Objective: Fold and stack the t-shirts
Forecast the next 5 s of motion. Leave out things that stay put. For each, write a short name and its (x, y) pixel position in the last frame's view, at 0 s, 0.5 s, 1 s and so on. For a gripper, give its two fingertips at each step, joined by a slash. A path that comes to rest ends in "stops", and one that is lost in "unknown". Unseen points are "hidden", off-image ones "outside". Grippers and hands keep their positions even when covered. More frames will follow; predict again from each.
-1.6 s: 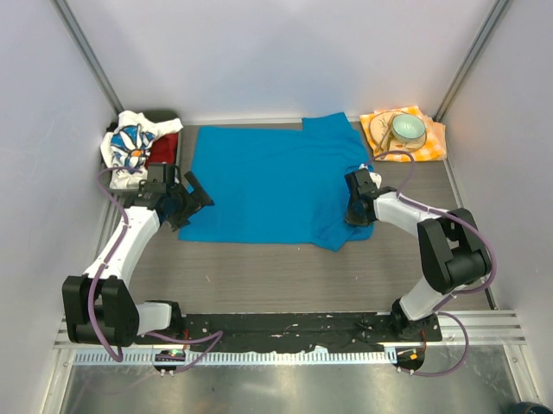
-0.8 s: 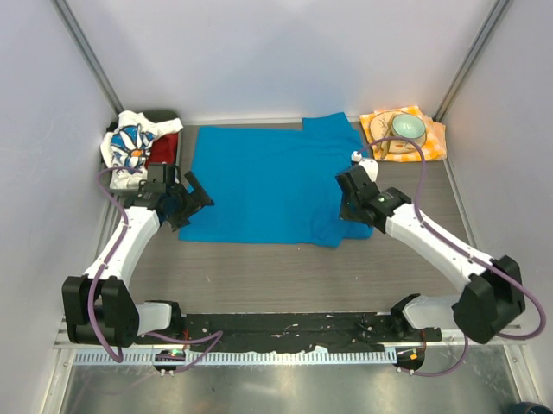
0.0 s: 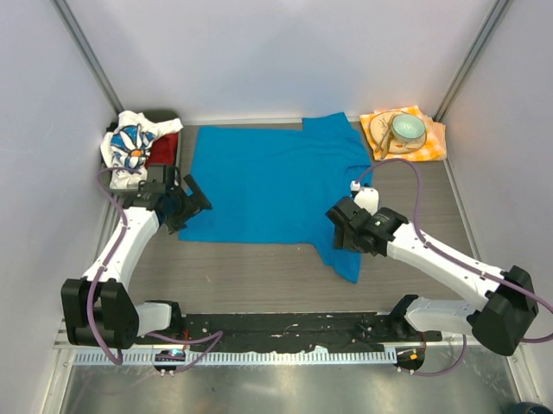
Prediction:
robot's left gripper: (186, 224)/(209, 206) (171, 237)/(194, 218) (179, 247)/(198, 227) (177, 248)/(194, 230) (174, 245)/(186, 231) (175, 241)/(185, 230) (178, 236)/(184, 229) (192, 224)/(192, 224) (189, 229)/(189, 228) (184, 232)/(184, 232) (186, 233)/(186, 233)
robot's right gripper: (342, 243)/(367, 245) (338, 249)/(362, 251) (335, 248)/(359, 250) (335, 250)/(358, 251) (334, 250)/(357, 251) (334, 251)/(357, 252) (334, 251)/(357, 252) (334, 253)/(357, 253) (336, 258)/(358, 261) (343, 269)/(362, 276) (349, 276)/(365, 284)

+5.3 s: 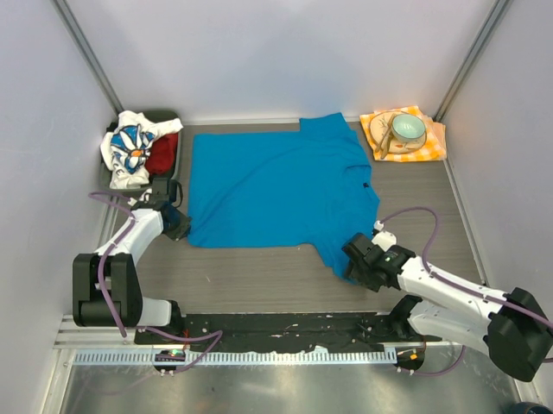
robot's left gripper: (186, 233)/(186, 233) (186, 233)/(186, 233) (179, 224)/(179, 224) (171, 223)/(171, 223) (174, 231)/(174, 231) (176, 232)/(176, 232) (178, 227)/(178, 227) (179, 217)/(179, 217) (181, 214)/(181, 214) (178, 205)/(178, 205) (180, 220)/(180, 220)
robot's right gripper: (347, 277)/(363, 284) (343, 272)/(343, 272) (357, 249)/(357, 249) (382, 232)/(382, 233) (383, 233)/(383, 233) (361, 211)/(361, 211) (358, 194)/(358, 194) (347, 182)/(348, 182) (342, 171)/(342, 171) (337, 164)/(337, 164) (358, 164)/(359, 164)

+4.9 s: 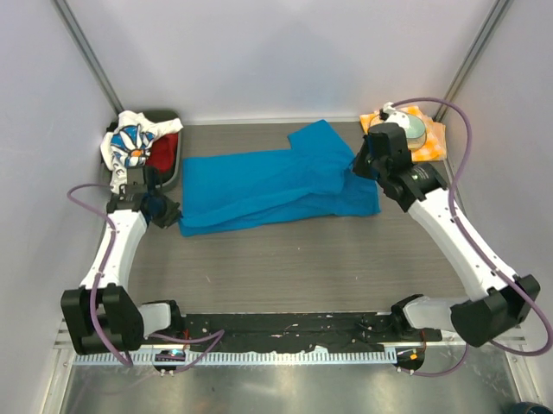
robot's left gripper: (180, 216)/(180, 216) (180, 232)/(180, 232) (184, 229)/(184, 229) (185, 220)/(185, 220) (186, 220)/(186, 220) (185, 219)/(185, 219) (185, 219)/(185, 219) (169, 220)/(186, 197) stops
robot's right gripper: (357, 161)/(357, 161) (365, 184)/(365, 184) (355, 185)/(355, 185) (341, 173)/(341, 173) (327, 173)/(327, 173) (319, 167)/(319, 167) (310, 163)/(320, 164) (314, 167)/(341, 170) (314, 180)/(331, 183) (312, 184)/(325, 186) (314, 186)/(326, 188)

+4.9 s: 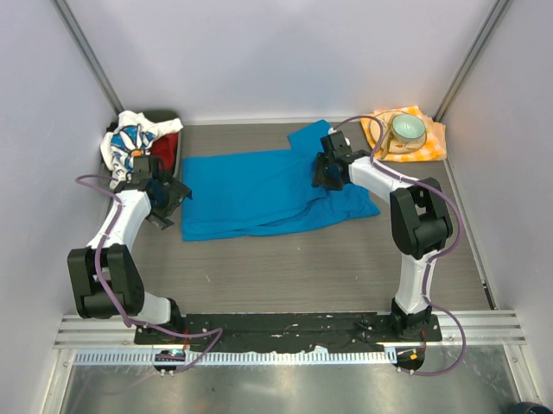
robot's left gripper: (172, 221)/(189, 198) (172, 222)/(189, 199) (173, 223)/(189, 200) (172, 223)/(190, 201) (189, 225)/(209, 205) (208, 227)/(230, 212) (207, 232)/(229, 218) (200, 234)/(222, 220) (197, 232)/(219, 218) (190, 239)/(212, 223) (189, 226)/(210, 208)
robot's right gripper: (314, 186)/(326, 188) (320, 191)/(321, 191) (302, 178)/(302, 178) (280, 174)/(306, 174) (318, 172)/(348, 175) (322, 186)/(350, 190) (322, 202)/(350, 206) (327, 203)/(353, 208) (338, 202)/(363, 211) (350, 208)/(377, 217) (316, 193)/(344, 197)

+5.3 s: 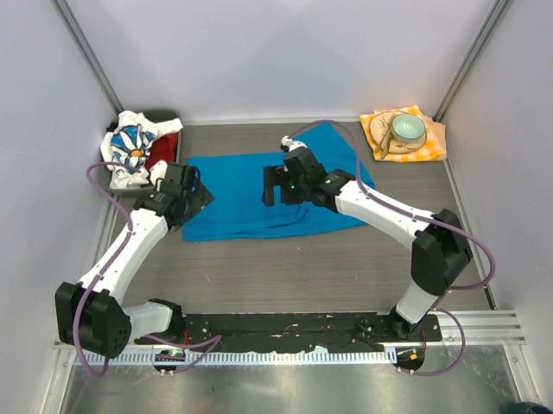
robot's left gripper: (184, 218)/(206, 200) (162, 226)/(181, 203) stops
robot's right gripper: (265, 198)/(293, 195) (233, 234)/(257, 227) (223, 242)/(247, 236) (219, 242)/(243, 236) (218, 243)/(242, 237) (221, 239)/(244, 234) (222, 224)/(245, 221) (224, 208)/(246, 206) (237, 200)/(261, 195) (244, 219)/(268, 215) (238, 229)/(261, 224)

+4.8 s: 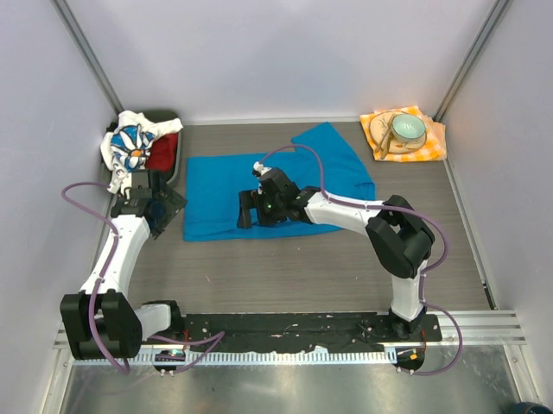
robot's left gripper: (162, 228)/(181, 206) (162, 228)/(181, 206) (162, 228)/(181, 206) (162, 228)/(180, 206) (164, 229)/(183, 207) (184, 239)/(203, 221) (190, 236)/(200, 224) (187, 232)/(193, 225) (191, 232)/(191, 232) (190, 209)/(190, 209) (179, 224)/(197, 203)
robot's right gripper: (239, 226)/(262, 221) (237, 230)/(261, 225) (229, 225)/(252, 220) (222, 219)/(245, 214) (232, 190)/(257, 186) (269, 174)/(298, 171) (283, 190)/(313, 187) (285, 193)/(314, 190) (285, 196)/(314, 193) (286, 195)/(315, 192) (289, 200)/(319, 197)

